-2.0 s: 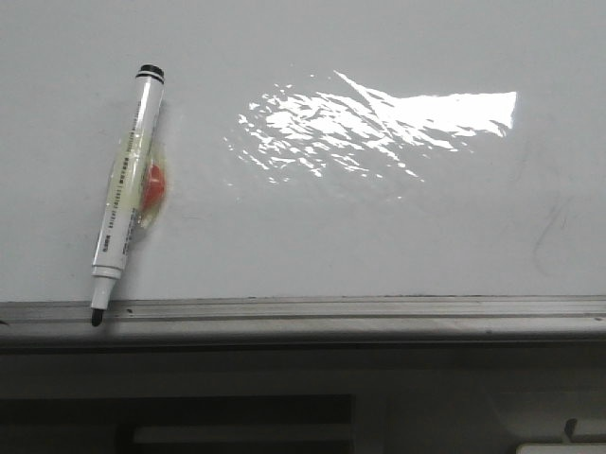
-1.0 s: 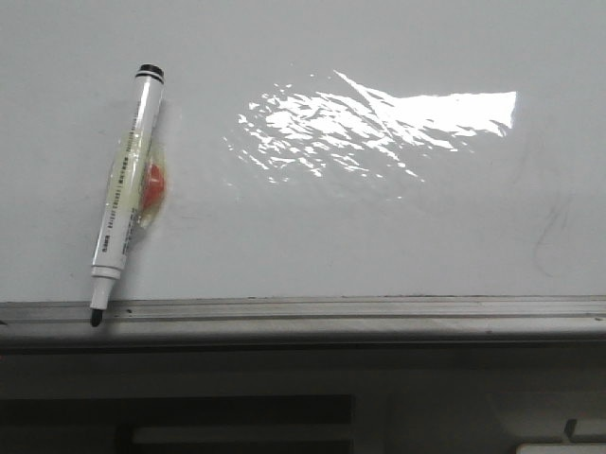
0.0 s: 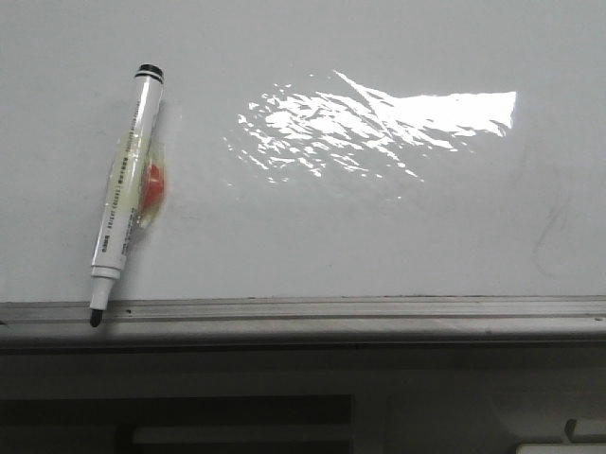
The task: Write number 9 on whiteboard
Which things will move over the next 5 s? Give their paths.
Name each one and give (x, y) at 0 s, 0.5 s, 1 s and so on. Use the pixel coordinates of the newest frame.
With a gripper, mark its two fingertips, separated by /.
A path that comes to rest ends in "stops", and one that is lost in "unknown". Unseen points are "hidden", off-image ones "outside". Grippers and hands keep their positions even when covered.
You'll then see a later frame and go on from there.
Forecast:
white marker with taped red magnet: (127, 191) (127, 191) (127, 191) (127, 191) (127, 191) (127, 191) (127, 191) (127, 191) (128, 191) (141, 178) (201, 134)
left gripper: outside outside outside outside outside outside (127, 244)/(102, 235) (131, 253)/(104, 242) (130, 253)/(99, 241) (140, 244)/(107, 230) (182, 221)/(152, 192)

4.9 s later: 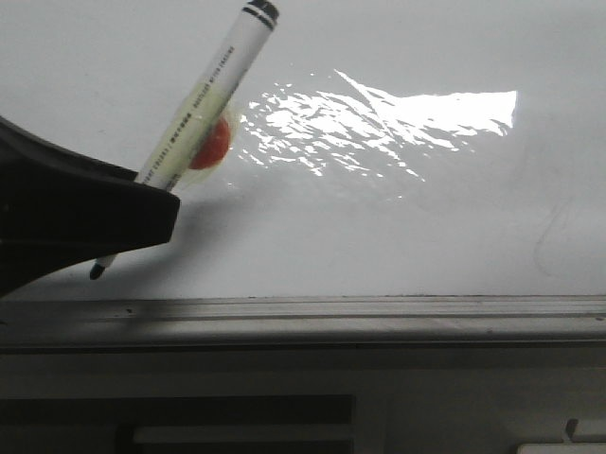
white marker with taped red magnet: (188, 137) (253, 120) (254, 113) (251, 122) (269, 107) (314, 26) (299, 10) (276, 21) (304, 23) (322, 51) (284, 77)
left gripper: (174, 219)/(144, 194) (213, 229)/(185, 186) (216, 224)/(187, 181) (214, 232)/(186, 186) (200, 208)/(177, 164) (132, 104)/(96, 73) (119, 79)/(83, 50) (111, 63)/(75, 36) (111, 64)/(75, 37) (131, 92)/(95, 60) (173, 138)/(137, 101)
right gripper: outside (461, 70)/(511, 66) (255, 59)/(354, 59) (259, 80)/(301, 77) (275, 67)/(317, 65) (336, 0)/(375, 0) outside outside outside (332, 17)/(367, 26) (286, 21)/(327, 33)

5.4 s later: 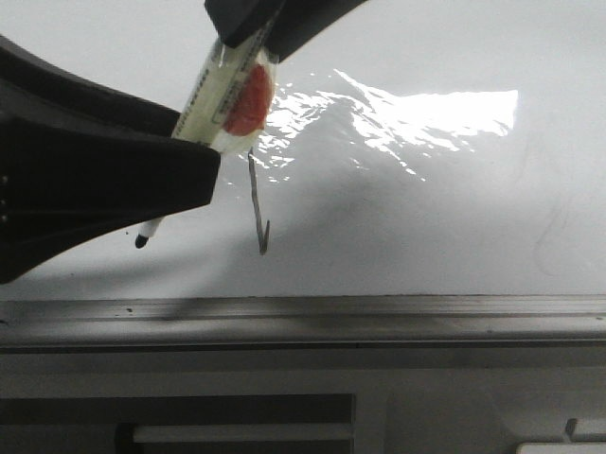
white marker with taped red magnet: (221, 88) (217, 92) (151, 150) (117, 178) (116, 167) (116, 153) (116, 145) hidden hidden hidden hidden
left gripper: (215, 178)/(182, 139) (208, 171)/(176, 140) (156, 200)/(126, 183) (132, 211)/(101, 199) (135, 200)/(102, 190) (138, 187)/(101, 184) (144, 169)/(100, 183) (137, 151)/(100, 173) (116, 139)/(102, 147) outside outside
right gripper: (218, 26)/(269, 42) (205, 23)/(266, 45) (172, 11)/(277, 54) (158, 6)/(281, 58) (161, 11)/(284, 63) (162, 13)/(286, 67) (162, 15)/(287, 69) (162, 15)/(287, 69) outside outside outside

